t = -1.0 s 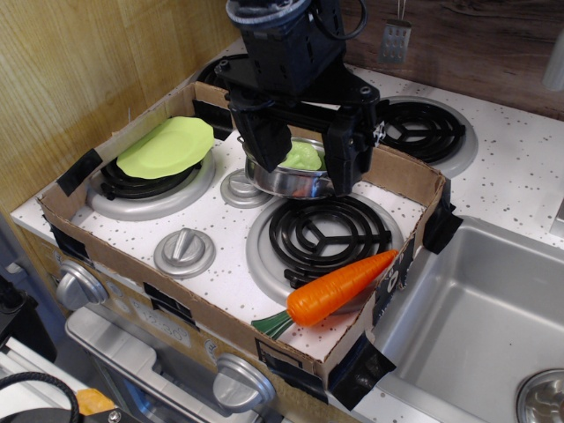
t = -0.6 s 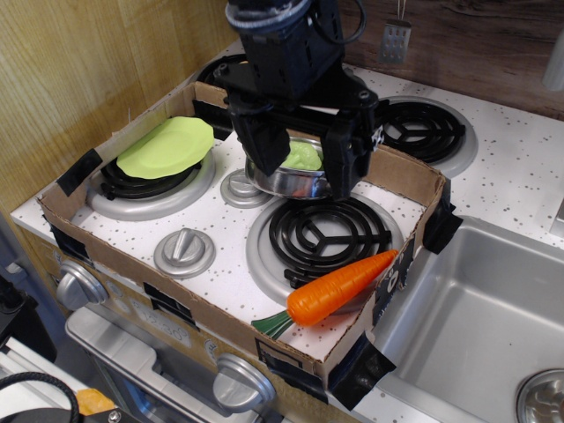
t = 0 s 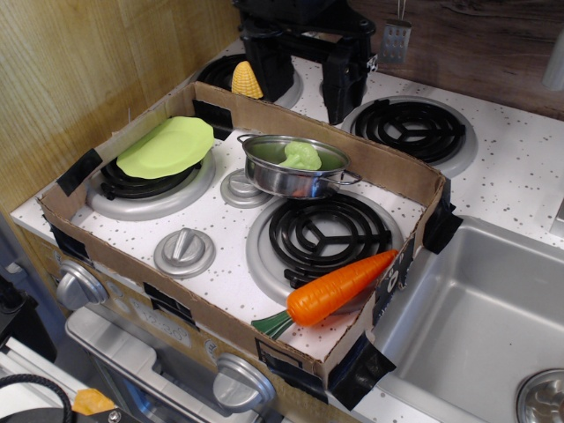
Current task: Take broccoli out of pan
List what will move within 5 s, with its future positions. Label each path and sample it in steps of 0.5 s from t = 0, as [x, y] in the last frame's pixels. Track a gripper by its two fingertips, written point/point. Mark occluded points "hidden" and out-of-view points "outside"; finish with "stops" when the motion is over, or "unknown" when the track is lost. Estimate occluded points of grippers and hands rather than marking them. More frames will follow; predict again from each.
green toy broccoli: [300, 158] [300, 158] [300, 158] [300, 158] [300, 158] [300, 158] [301, 158] [301, 158] [304, 158] [245, 128] [185, 98]
black robot gripper: [273, 101]/[336, 123] [264, 99]/[325, 115] [279, 117]/[338, 127] [278, 125]/[335, 134] [274, 135]/[329, 143] [274, 155]/[328, 163] [277, 166]/[328, 173] [279, 172]/[325, 177] [284, 173]/[306, 175] [222, 146]/[247, 149] [159, 120]/[189, 123]

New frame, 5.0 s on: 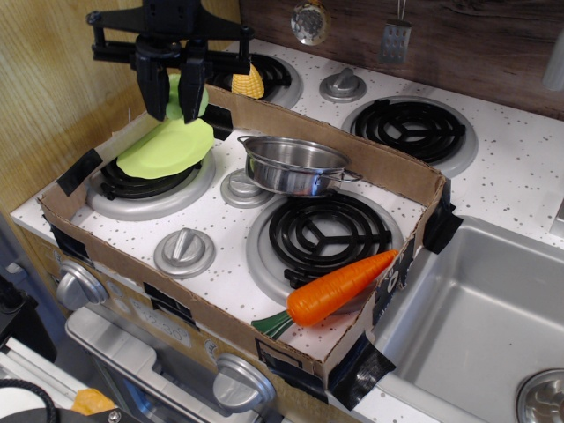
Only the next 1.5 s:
green toy broccoli: [185, 98] [215, 149] [249, 193] [258, 232]
black robot gripper: [159, 120]/[189, 123] [191, 169]/[220, 170] [231, 219]/[257, 215] [241, 258]/[274, 249]

